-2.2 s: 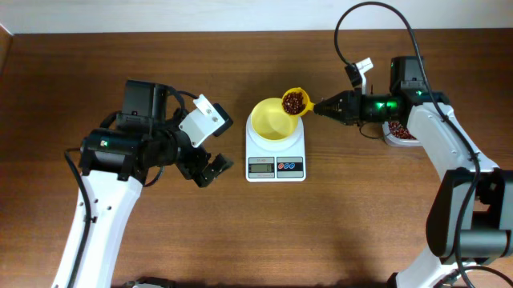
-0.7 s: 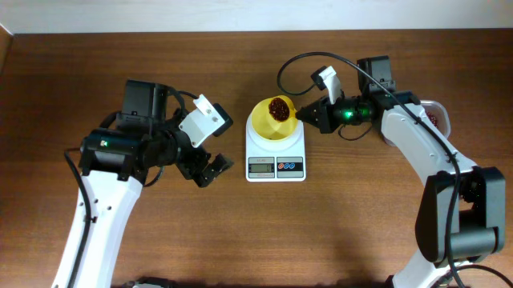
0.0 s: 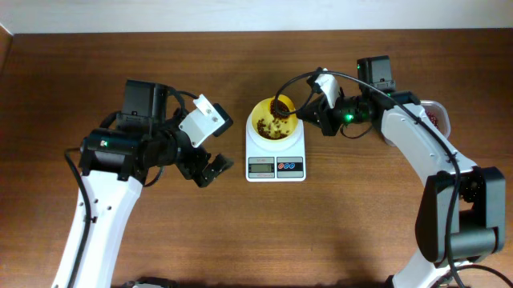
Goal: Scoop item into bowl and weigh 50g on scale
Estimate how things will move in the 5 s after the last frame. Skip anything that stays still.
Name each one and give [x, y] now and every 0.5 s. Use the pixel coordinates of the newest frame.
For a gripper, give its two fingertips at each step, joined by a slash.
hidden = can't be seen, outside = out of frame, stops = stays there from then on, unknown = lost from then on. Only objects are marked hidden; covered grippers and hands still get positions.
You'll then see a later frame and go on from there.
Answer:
yellow measuring scoop: [287, 106] [289, 104] [288, 102] [287, 105] [282, 102] [282, 102] [285, 101] [289, 99] [287, 101] [286, 101] [288, 90]
robot's right gripper: [298, 114]/[298, 114] [300, 110]/[300, 110] [298, 109]/[298, 109] [297, 111]/[297, 111] [295, 109]/[295, 108] [296, 108]/[296, 108] [300, 107]/[300, 107] [301, 105]/[301, 105] [297, 108]/[297, 107] [297, 106]/[297, 106] [296, 103]/[296, 103]

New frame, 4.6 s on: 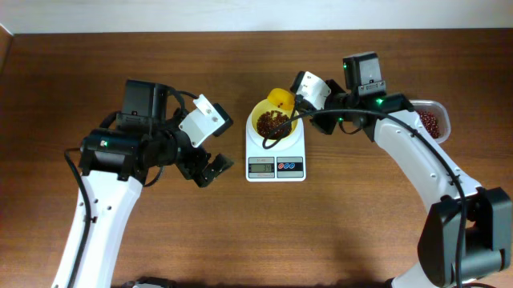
yellow measuring scoop: [286, 101] [289, 87] hidden hidden hidden [414, 119] [410, 122] [397, 116] [383, 107] [355, 101] [286, 106]
robot's right gripper: [297, 107]/[297, 107] [303, 93]/[303, 93] [419, 100]/[419, 100] [411, 125]/[411, 125] [400, 126]/[400, 126] [417, 125]/[417, 125] [412, 127]/[412, 127] [412, 127]/[412, 127] [441, 127]/[441, 127] [355, 105]/[355, 105] [295, 110]/[295, 110]

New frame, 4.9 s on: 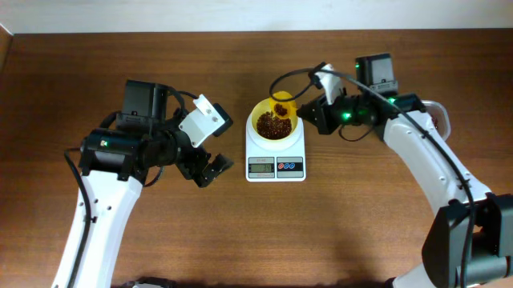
yellow measuring scoop: [287, 106] [284, 105] [283, 102] [360, 76] [419, 102] hidden hidden [430, 119] [378, 102] [305, 99] [279, 105]
robot's right gripper: [298, 112]/[298, 112] [291, 110]/[291, 110] [289, 109]/[290, 109] [359, 85]/[359, 85] [419, 116]/[419, 116] [416, 119]/[416, 119] [405, 123]/[406, 123] [429, 127]/[429, 127] [402, 108]/[403, 108] [304, 107]/[304, 107] [286, 111]/[286, 111]

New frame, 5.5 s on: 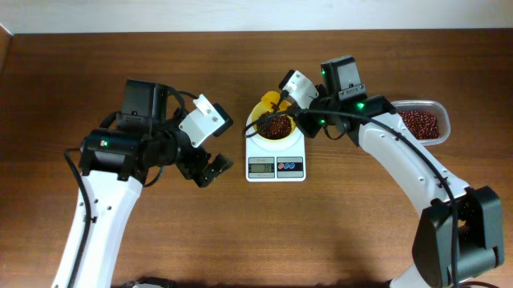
yellow measuring scoop: [279, 104] [279, 104] [279, 103] [275, 103] [398, 100] hidden hidden [432, 120] [403, 108] [349, 102] [308, 103]
robot's right gripper: [287, 111]/[287, 111] [288, 111]/[288, 111] [289, 111]/[289, 111] [286, 113]/[286, 113] [425, 100]/[425, 100] [414, 130]/[414, 130] [426, 131]/[426, 131] [439, 126]/[439, 126] [422, 113]/[422, 113] [339, 106]/[339, 106] [299, 109]/[299, 109]

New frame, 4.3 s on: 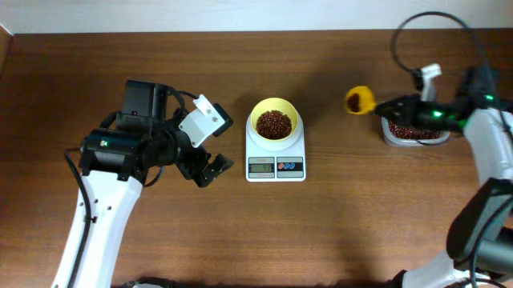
yellow measuring scoop: [366, 102] [324, 102] [283, 103] [280, 102] [280, 102] [280, 102] [280, 102] [280, 102] [285, 100] [307, 87] [363, 89]
robot's right gripper: [373, 108]/[373, 108] [309, 107]/[309, 107] [294, 109]/[294, 109] [291, 108]/[291, 108] [292, 108]/[292, 108] [292, 108]/[292, 108] [292, 108]/[292, 108] [292, 109]/[292, 109] [290, 108]/[290, 108] [316, 92]/[316, 92] [364, 89]/[364, 89]

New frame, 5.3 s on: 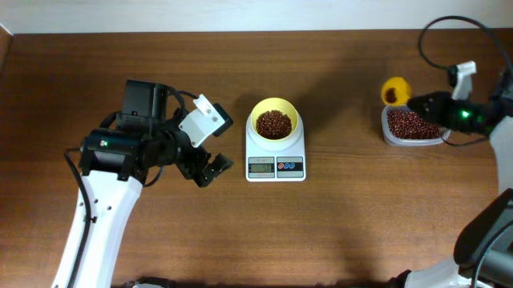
yellow measuring scoop: [402, 94] [421, 100] [434, 105] [422, 104] [402, 138] [380, 182] [389, 181] [402, 171] [397, 166] [387, 172] [385, 174]
robot's right gripper: [411, 104]/[411, 104] [451, 115]/[452, 115] [440, 115]/[440, 115] [426, 116]/[426, 116] [424, 146]/[424, 146] [384, 194]/[384, 194] [386, 191]/[386, 191] [401, 178]/[401, 178] [385, 173]/[392, 184] [370, 163]/[383, 186] [387, 149]/[387, 150]

